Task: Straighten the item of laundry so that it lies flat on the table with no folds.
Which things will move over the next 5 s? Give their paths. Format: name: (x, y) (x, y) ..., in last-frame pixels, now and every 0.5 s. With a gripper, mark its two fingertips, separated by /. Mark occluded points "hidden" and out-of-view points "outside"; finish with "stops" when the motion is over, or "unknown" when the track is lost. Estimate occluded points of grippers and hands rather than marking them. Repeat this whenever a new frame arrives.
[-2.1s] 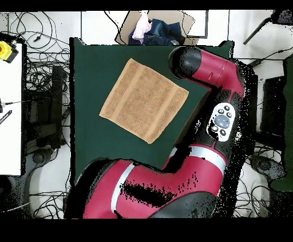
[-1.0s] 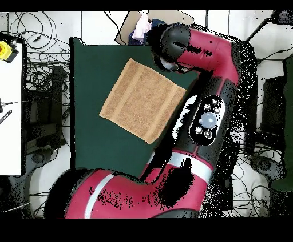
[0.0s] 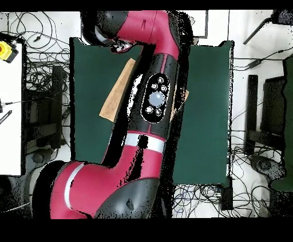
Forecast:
gripper: (118, 38)/(123, 48) (112, 46)/(117, 55) (103, 48)/(107, 56) (88, 35)/(93, 45) (86, 38)/(92, 48) (105, 41)/(110, 52) (120, 49)/(125, 59) (128, 58)/(132, 68) (135, 66)/(139, 77) (133, 72)/(137, 81) (129, 68)/(133, 78)

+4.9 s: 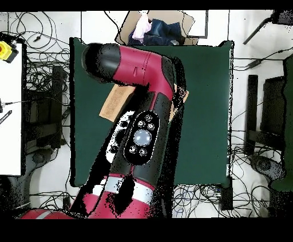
gripper: (130, 69)/(134, 79) (125, 68)/(129, 77) (124, 72)/(128, 80) (125, 72)/(130, 80) (120, 73)/(125, 81) (117, 73)/(121, 81) (117, 73)/(121, 81) (116, 77)/(120, 85) (113, 83)/(115, 92) (111, 88)/(113, 96) (106, 79)/(110, 87)

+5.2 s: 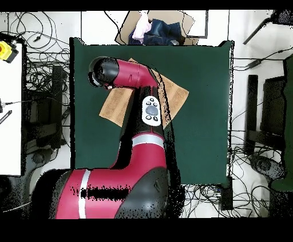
gripper: (106, 76)/(110, 84) (111, 69)/(115, 76) (112, 68)/(116, 76) (116, 70)/(121, 77) (119, 65)/(123, 72) (116, 58)/(121, 65) (117, 56)/(122, 64) (119, 62)/(124, 71) (120, 68)/(125, 77) (123, 70)/(128, 79) (123, 72)/(126, 81)

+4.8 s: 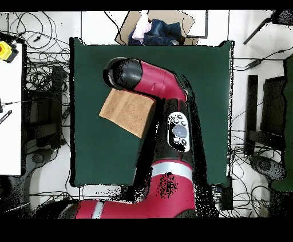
gripper: (123, 71)/(127, 80) (118, 78)/(120, 88) (108, 81)/(110, 90) (98, 79)/(101, 87) (98, 80)/(102, 88) (102, 78)/(105, 86) (105, 78)/(105, 78) (105, 77)/(105, 77) (121, 87)/(121, 87) (136, 97)/(136, 97) (131, 88)/(131, 88)

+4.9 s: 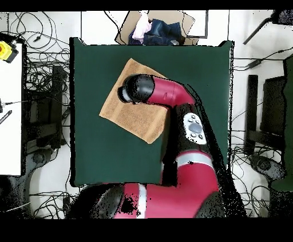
gripper: (134, 93)/(134, 93) (126, 77)/(126, 77) (135, 71)/(135, 71) (148, 58)/(148, 58) (125, 51)/(125, 51) (106, 49)/(106, 49) (106, 50)/(106, 50) (120, 63)/(120, 63) (138, 78)/(138, 78) (142, 83)/(142, 83) (144, 81)/(144, 81)

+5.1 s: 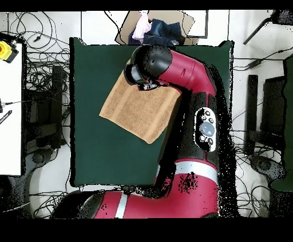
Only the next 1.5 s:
gripper: (143, 82)/(143, 82) (138, 86)/(138, 86) (126, 86)/(126, 86) (123, 85)/(123, 85)

